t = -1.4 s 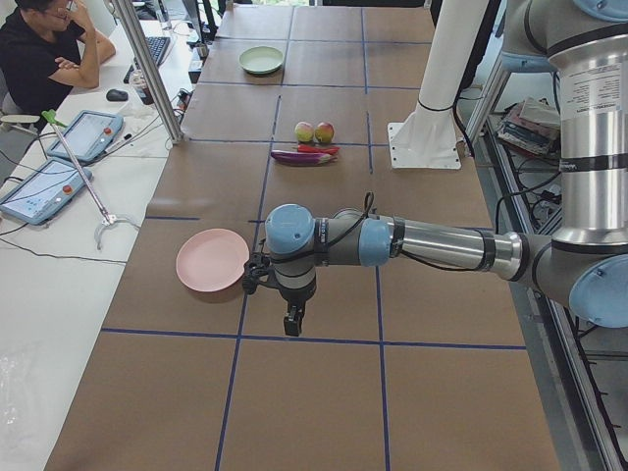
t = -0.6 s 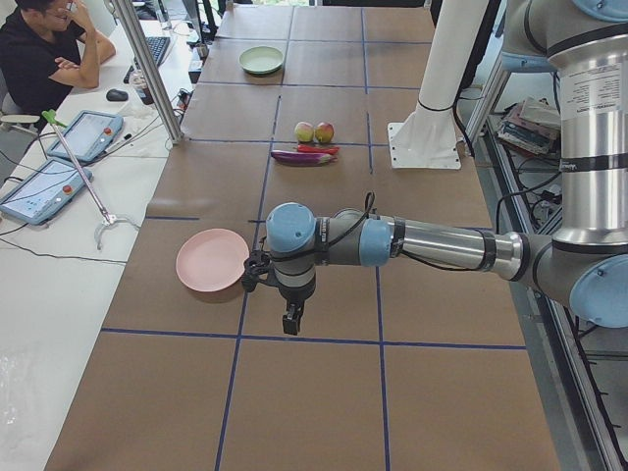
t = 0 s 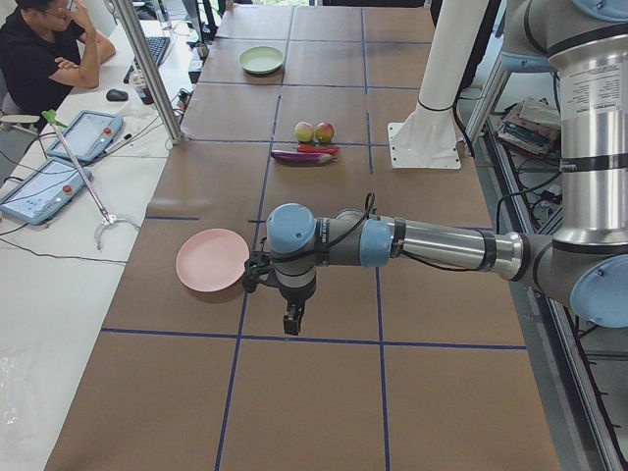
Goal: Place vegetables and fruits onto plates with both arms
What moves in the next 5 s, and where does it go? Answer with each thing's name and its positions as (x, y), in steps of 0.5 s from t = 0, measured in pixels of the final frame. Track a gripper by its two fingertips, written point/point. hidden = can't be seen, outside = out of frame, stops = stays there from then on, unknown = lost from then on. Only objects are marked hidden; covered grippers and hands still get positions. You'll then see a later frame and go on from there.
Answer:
yellow-green peach: (304, 132) (304, 132) (304, 132) (304, 132) (304, 132) (304, 132) (304, 132) (304, 132) (304, 132) (304, 131) (293, 108)
right gripper: outside outside outside outside outside (307, 66)/(308, 62) (302, 99)/(305, 94) (299, 119)/(305, 112) (299, 127)/(306, 121) (299, 135)/(307, 128) (289, 111)/(296, 105)

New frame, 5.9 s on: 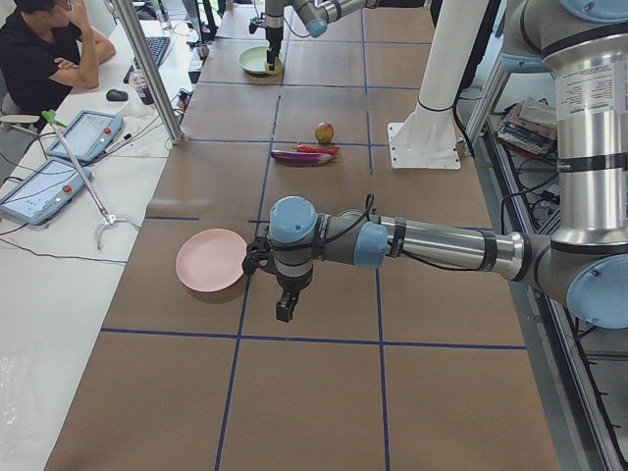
yellow-green peach: (274, 67) (271, 61) (269, 55) stops
purple eggplant: (302, 157) hidden hidden hidden (302, 157) (301, 157) (296, 156) (292, 155) (253, 180) (225, 211) (204, 247)
left gripper: (283, 321)/(289, 312) (282, 270)/(287, 262) (282, 220)/(284, 213) (284, 182)/(285, 175) (286, 165)/(287, 159) (283, 163)/(284, 156) (280, 162)/(281, 155) (278, 161)/(279, 155) (239, 187)/(241, 180) (209, 218)/(211, 211) (186, 253)/(189, 245)
right gripper: (271, 70)/(276, 64) (270, 63)/(273, 57) (269, 56)/(270, 51) (265, 47)/(266, 42) (267, 45)/(269, 41) (282, 62)/(287, 57) (299, 78)/(305, 73) (315, 95)/(324, 89) (321, 109)/(332, 102) (324, 119)/(336, 112) (324, 126)/(336, 118)

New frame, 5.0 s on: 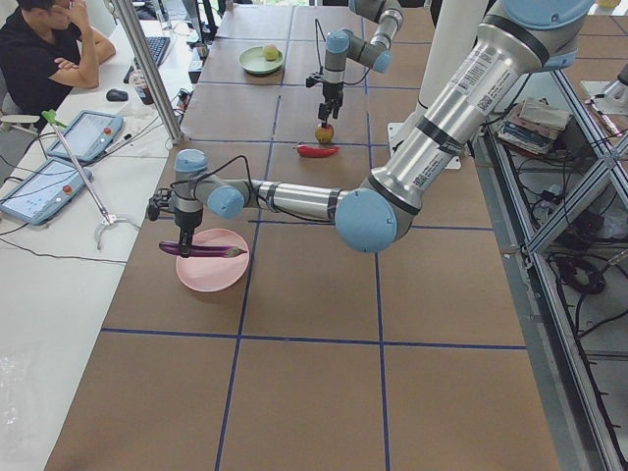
red-yellow pomegranate: (324, 132) (324, 132) (318, 125) (308, 113) (298, 101) (284, 85) (270, 69) (260, 57) stops
purple eggplant: (202, 250) (201, 261) stops
red chili pepper: (317, 150) (317, 150) (317, 150) (317, 150) (317, 150) (317, 150) (317, 150) (317, 150) (315, 149) (313, 147) (278, 158)
left gripper: (184, 256)/(186, 248) (179, 262)/(183, 252) (187, 249)/(191, 239) (204, 222)/(206, 214) (221, 196)/(223, 189) (251, 178)/(253, 172) (281, 161)/(282, 155) (303, 148)/(304, 143) (304, 150)/(305, 144) (305, 151)/(306, 146) (271, 163)/(272, 158)
right gripper: (324, 127)/(336, 119) (320, 132)/(332, 125) (313, 127)/(325, 121) (303, 115)/(315, 109) (292, 103)/(304, 97) (279, 87)/(289, 81) (265, 71)/(275, 65) (255, 59)/(264, 53) (255, 59)/(263, 53) (254, 59)/(263, 53) (262, 57)/(269, 52)

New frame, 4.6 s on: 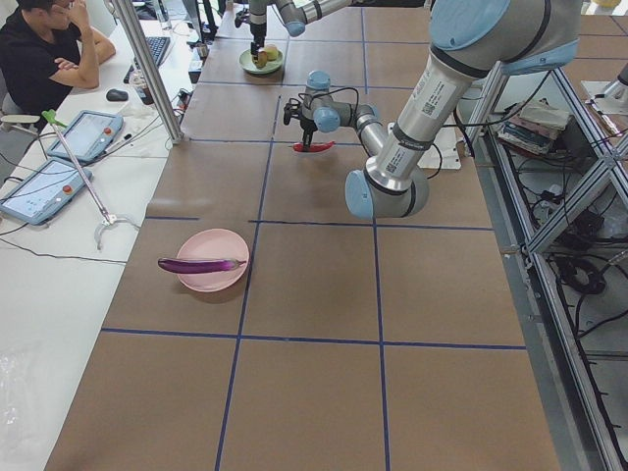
red chili pepper: (313, 147) (266, 162) (228, 197) (205, 240) (214, 257) stops
left gripper: (305, 151)/(306, 146) (259, 167)/(260, 162) (218, 203)/(220, 198) (189, 244)/(191, 238) (193, 251)/(197, 243) (197, 270)/(202, 261) (204, 290)/(210, 280) (240, 308)/(245, 298) (275, 327)/(280, 317) (304, 340)/(307, 329) (313, 338)/(316, 328)
right gripper: (254, 59)/(263, 53) (265, 57)/(271, 52) (275, 53)/(280, 48) (284, 49)/(288, 45) (289, 47)/(292, 43) (300, 31)/(302, 27) (310, 17)/(311, 13) outside outside outside outside

